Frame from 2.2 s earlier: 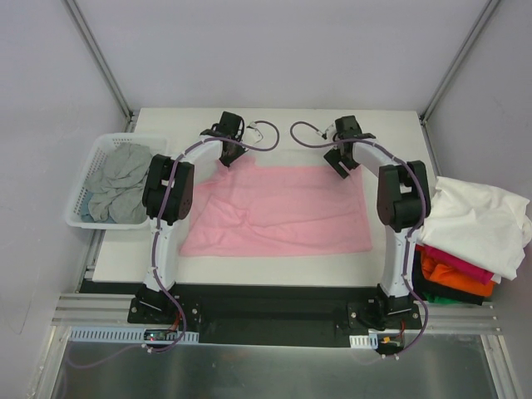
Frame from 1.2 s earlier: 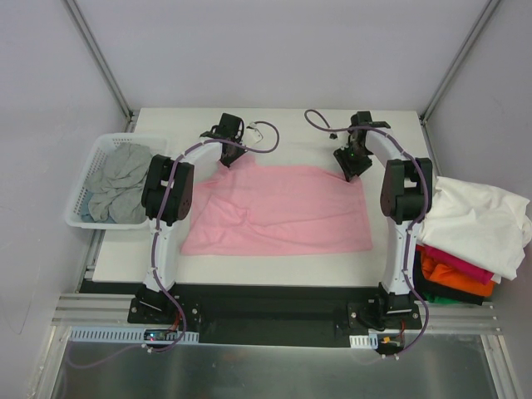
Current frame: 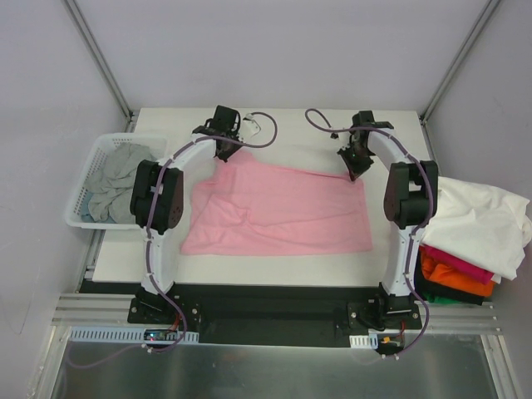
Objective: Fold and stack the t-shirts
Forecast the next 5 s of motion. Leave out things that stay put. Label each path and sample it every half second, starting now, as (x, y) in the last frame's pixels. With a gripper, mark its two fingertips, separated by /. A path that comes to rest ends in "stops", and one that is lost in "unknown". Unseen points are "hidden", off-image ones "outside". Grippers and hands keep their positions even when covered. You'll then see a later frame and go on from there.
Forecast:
pink t-shirt: (277, 210) (277, 215) (278, 222) (278, 225) (278, 226) (277, 227) (276, 227) stops
robot's left gripper: (226, 154)/(226, 154) (220, 169)/(220, 169) (217, 179)/(217, 179) (215, 195)/(215, 195) (214, 200)/(214, 200) (213, 205)/(213, 205) (214, 209)/(214, 210) (215, 213)/(215, 213) stops
robot's right gripper: (353, 179)/(353, 179) (355, 185)/(356, 185) (356, 198)/(356, 198) (355, 206)/(355, 206) (355, 210)/(356, 210) (352, 216)/(361, 211) (352, 221)/(361, 215) (349, 203)/(358, 197) (347, 205)/(356, 199) (347, 220)/(356, 214) (344, 228)/(352, 221)

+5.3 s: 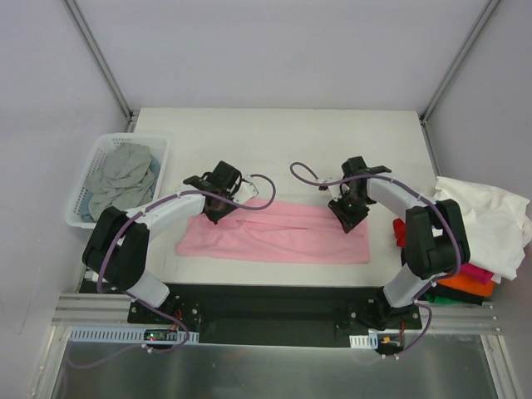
robot's left gripper: (216, 216)/(216, 216) (216, 216)/(216, 216) (216, 217)/(216, 217) (216, 217)/(216, 217) (216, 217)/(216, 217) (216, 217)/(216, 217) (215, 216)/(215, 216) (212, 215)/(212, 215) (211, 218)/(211, 218) (209, 221)/(209, 222) (205, 228)/(209, 237)
robot's right gripper: (345, 231)/(349, 228) (347, 235)/(347, 235) (351, 246)/(351, 246) (348, 262)/(353, 254) (351, 253)/(357, 243) (349, 236)/(355, 227) (349, 245)/(354, 236) (346, 240)/(352, 232) (348, 228)/(353, 221) stops

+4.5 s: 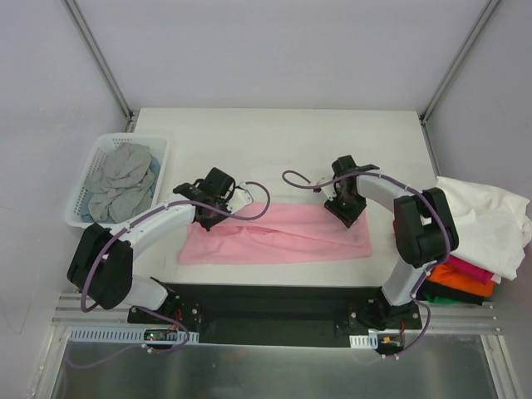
robot's left gripper: (209, 221)/(209, 222) (205, 228)/(209, 237) (212, 209)/(216, 219) (220, 200)/(224, 208) (210, 222)/(214, 231) (211, 233)/(215, 243) (216, 246)/(218, 255) (210, 230)/(212, 237) (207, 216)/(209, 223) (213, 206)/(216, 214) (213, 207)/(216, 216)
robot's right gripper: (348, 226)/(354, 219) (348, 225)/(354, 218) (348, 225)/(354, 218) (348, 225)/(354, 218) (348, 225)/(354, 218) (348, 225)/(354, 219) (348, 225)/(354, 219) (348, 225)/(354, 219) (351, 225)/(357, 218) (349, 214)/(355, 207) (350, 214)/(356, 207)

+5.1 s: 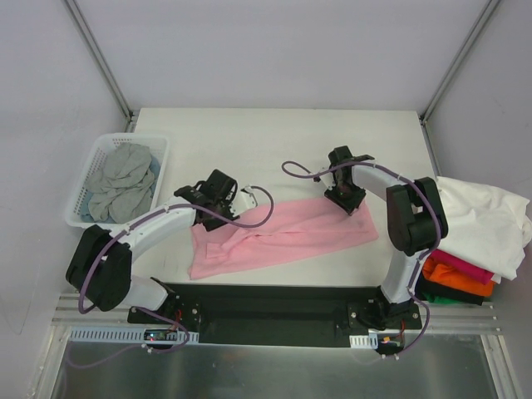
pink t-shirt: (280, 234) (281, 234) (282, 234) (283, 230) (284, 217) (286, 207) (288, 200) (290, 199) (288, 199) (284, 197) (281, 194)
robot's left gripper: (211, 215)/(215, 223) (210, 232)/(215, 243) (207, 225)/(216, 243) (207, 214)/(219, 236) (207, 192)/(220, 213) (208, 168)/(221, 190) (216, 146)/(228, 168) (226, 128)/(237, 150) (232, 124)/(241, 146) (236, 120)/(245, 142) (252, 113)/(258, 136)
robot's right gripper: (350, 213)/(356, 207) (350, 214)/(359, 203) (351, 217)/(364, 201) (351, 219)/(367, 199) (352, 218)/(368, 198) (354, 217)/(369, 195) (346, 220)/(359, 197) (334, 225)/(344, 200) (325, 230)/(332, 204) (319, 234)/(324, 208) (306, 239)/(308, 212)

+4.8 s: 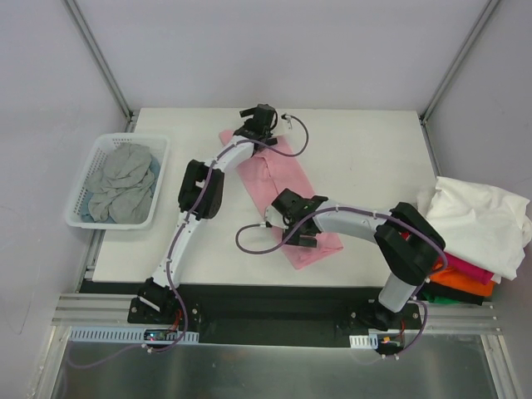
robot's left gripper: (247, 116)/(253, 139) (262, 110)/(266, 133) (273, 110)/(276, 132) (274, 108)/(278, 130) (265, 105)/(269, 127) (249, 79)/(258, 102) (252, 87)/(266, 111) (266, 123)/(278, 145) (272, 117)/(285, 139) (281, 126)/(292, 149) (273, 129)/(283, 151)
robot's right gripper: (311, 238)/(314, 211) (293, 244)/(293, 217) (277, 249)/(275, 221) (269, 248)/(266, 221) (269, 241)/(266, 212) (277, 228)/(277, 198) (302, 209)/(310, 181) (324, 196)/(339, 171) (322, 202)/(338, 177) (321, 204)/(337, 179) (322, 207)/(337, 182)

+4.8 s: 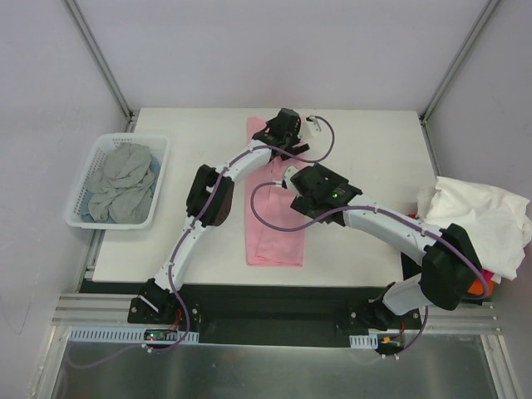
robot's left gripper: (276, 126)/(287, 148) (266, 126)/(277, 148) (265, 126)/(276, 148) (266, 119)/(278, 141) (261, 125)/(272, 147) (257, 121)/(269, 143) (247, 129)/(258, 150) (235, 127)/(247, 149) (211, 127)/(226, 148) (196, 127)/(214, 147) (195, 129)/(213, 148)
robot's right gripper: (322, 207)/(337, 182) (323, 210)/(338, 185) (322, 211)/(336, 186) (311, 221)/(323, 195) (311, 220)/(323, 194) (311, 220)/(323, 194) (312, 220)/(323, 194) (310, 222)/(321, 196) (285, 235)/(290, 207) (280, 266)/(278, 237) (283, 268)/(280, 240)

